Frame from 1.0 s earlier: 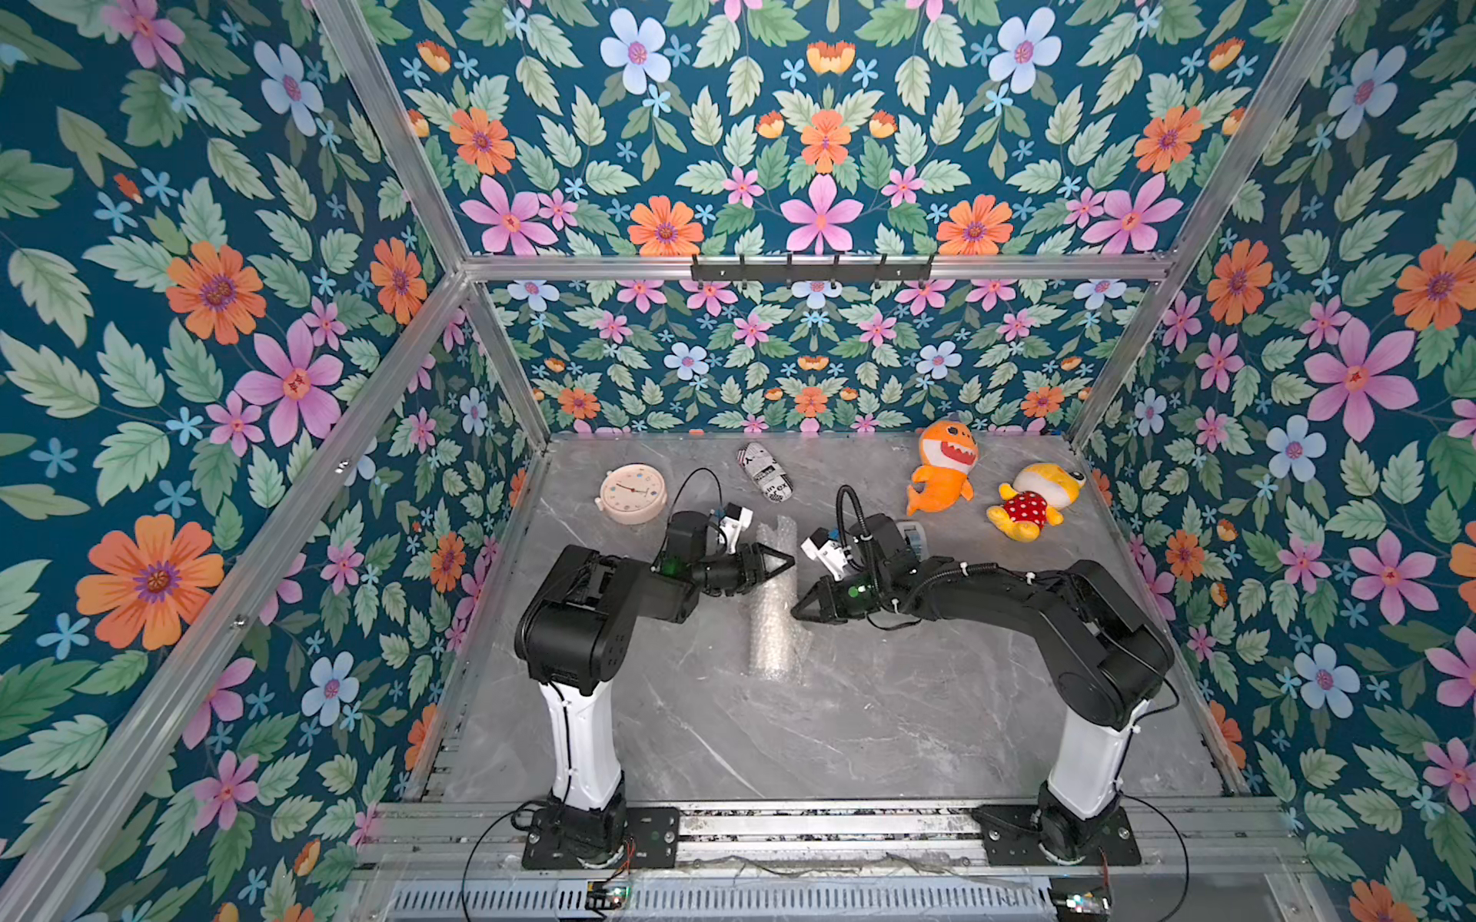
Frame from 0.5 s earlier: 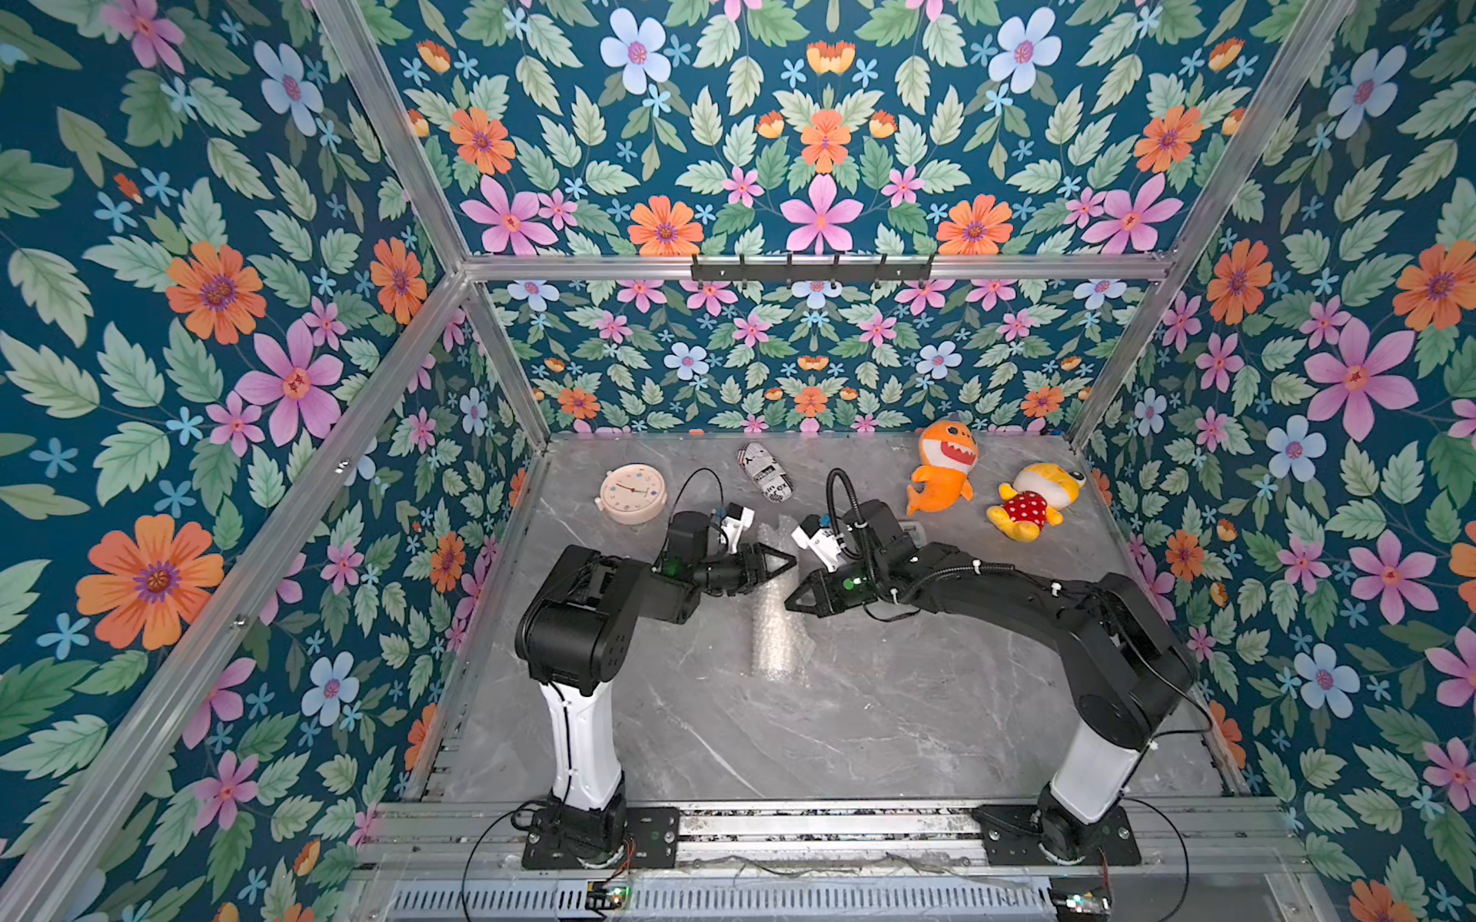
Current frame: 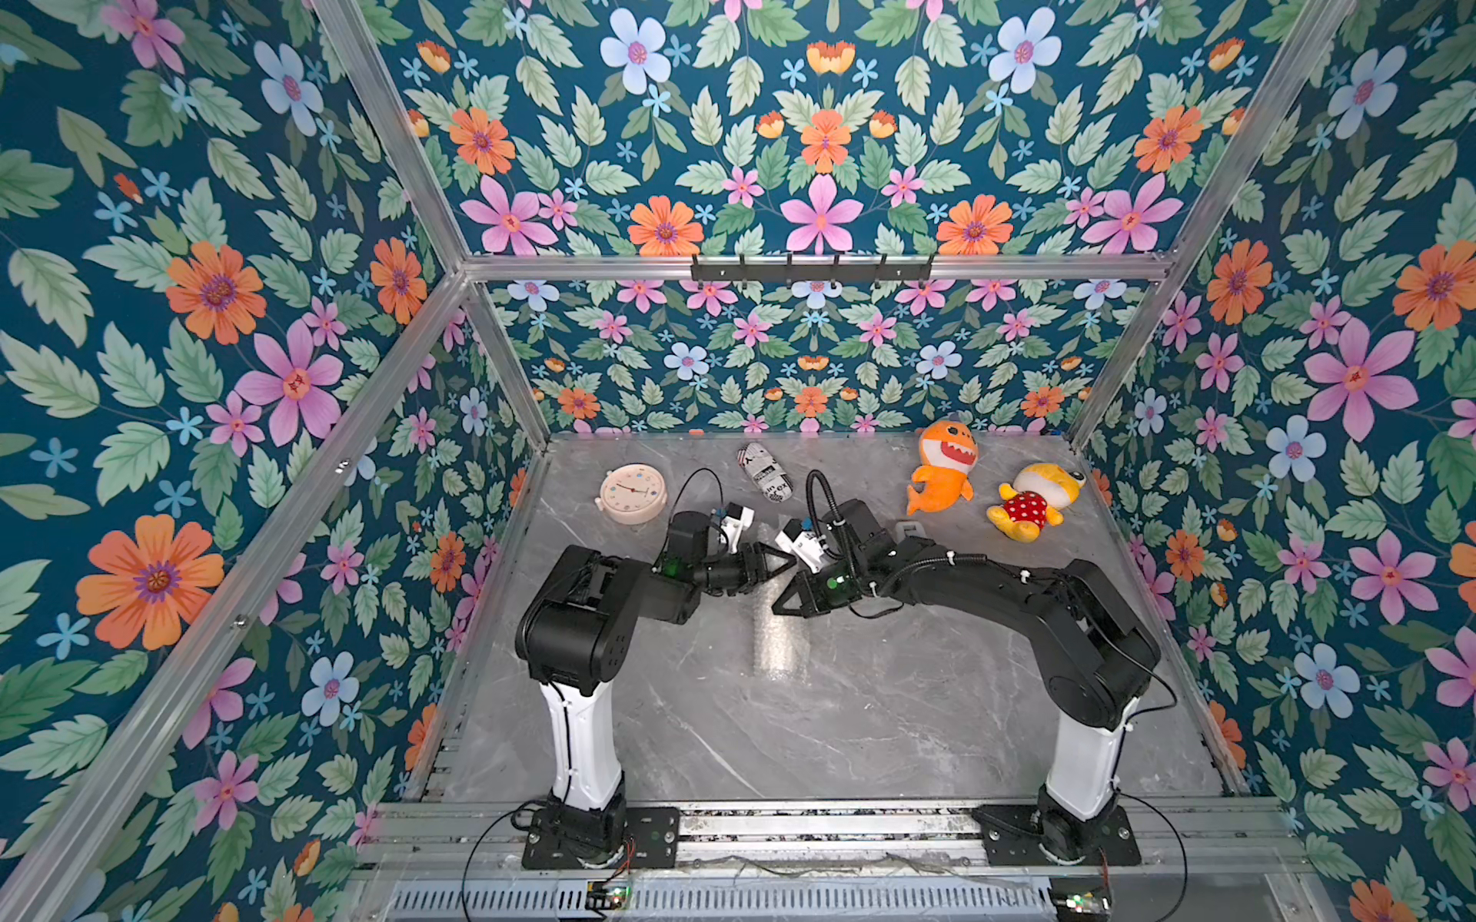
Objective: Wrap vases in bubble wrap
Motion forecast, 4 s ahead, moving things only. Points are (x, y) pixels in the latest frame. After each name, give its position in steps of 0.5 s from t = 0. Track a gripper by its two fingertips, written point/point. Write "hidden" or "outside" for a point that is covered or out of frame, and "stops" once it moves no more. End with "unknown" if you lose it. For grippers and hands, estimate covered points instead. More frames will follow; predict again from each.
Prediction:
bubble-wrapped vase: (779, 597) (781, 597) (777, 595) (773, 581) (759, 573) (740, 574) stops
robot's left gripper: (784, 569)/(796, 561) (784, 568)/(795, 559) (784, 567)/(794, 558) (774, 550)/(785, 541) (757, 550)/(770, 537) (682, 505)/(730, 493) (598, 580)/(655, 580) (574, 567)/(631, 556) (575, 565)/(632, 554)
robot's right gripper: (773, 609)/(774, 609) (766, 616)/(767, 616) (793, 607)/(793, 606) (812, 587)/(812, 587) (844, 586)/(845, 586) (918, 547)/(953, 550) (995, 574)/(1053, 584) (1000, 560)/(1057, 573) (987, 566)/(1045, 574)

